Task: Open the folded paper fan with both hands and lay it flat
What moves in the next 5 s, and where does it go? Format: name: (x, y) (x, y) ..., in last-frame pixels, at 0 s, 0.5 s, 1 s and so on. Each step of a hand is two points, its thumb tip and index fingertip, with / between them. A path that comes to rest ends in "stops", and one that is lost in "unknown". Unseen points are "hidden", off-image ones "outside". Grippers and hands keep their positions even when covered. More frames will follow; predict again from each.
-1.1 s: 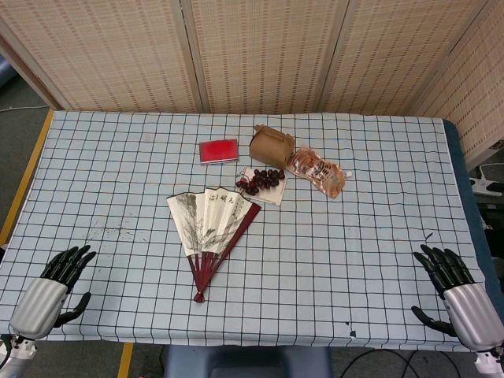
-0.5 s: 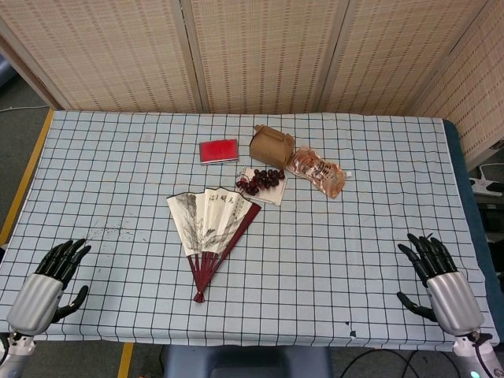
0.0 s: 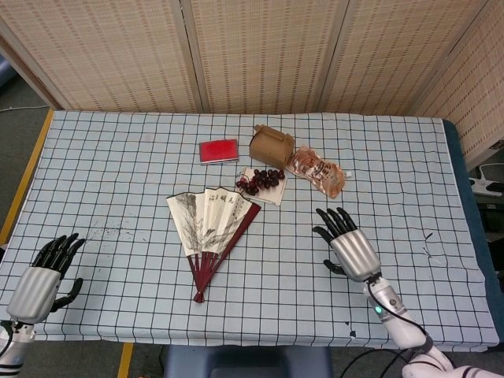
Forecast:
paper folding fan with red ribs: (211, 233) (211, 233) (211, 233) (212, 235) (210, 238) (204, 238) (195, 234) (186, 229) (177, 228) (178, 223) (184, 216)
left robot hand: (80, 279)/(85, 240) (76, 272)/(79, 234) (76, 273)/(79, 234) (74, 273)/(76, 233) (76, 274)/(77, 235) (87, 277)/(91, 254) (113, 275)/(116, 254) (145, 270)/(143, 233) (148, 252)/(142, 223) (133, 240)/(130, 231) (123, 236)/(123, 231)
right robot hand: (324, 261)/(313, 229) (267, 243)/(255, 220) (243, 245)/(231, 222) (234, 249)/(225, 229) (230, 249)/(223, 235) (222, 242)/(219, 235) (211, 235)/(209, 229) (199, 228)/(198, 223) (193, 226)/(192, 221) (205, 219)/(204, 214) (224, 214)/(223, 209)

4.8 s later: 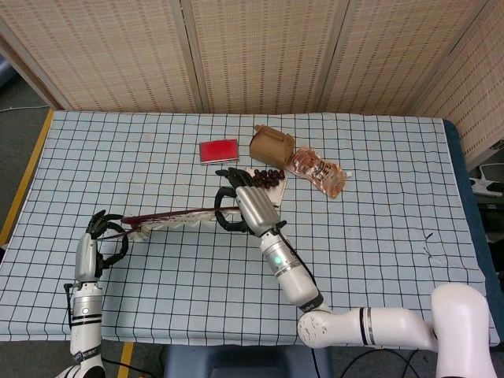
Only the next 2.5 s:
paper folding fan with red ribs: (183, 219) (186, 211) (197, 218) (212, 234) (213, 241) (207, 237)
left robot hand: (126, 235)/(126, 232) (119, 238)/(119, 229) (120, 245)/(120, 228) (128, 259)/(124, 225) (124, 264)/(117, 226) (100, 258)/(92, 220)
right robot hand: (217, 213)/(217, 208) (234, 216)/(232, 210) (252, 230)/(250, 223) (273, 255)/(266, 241) (298, 275)/(280, 238) (314, 277)/(295, 235)

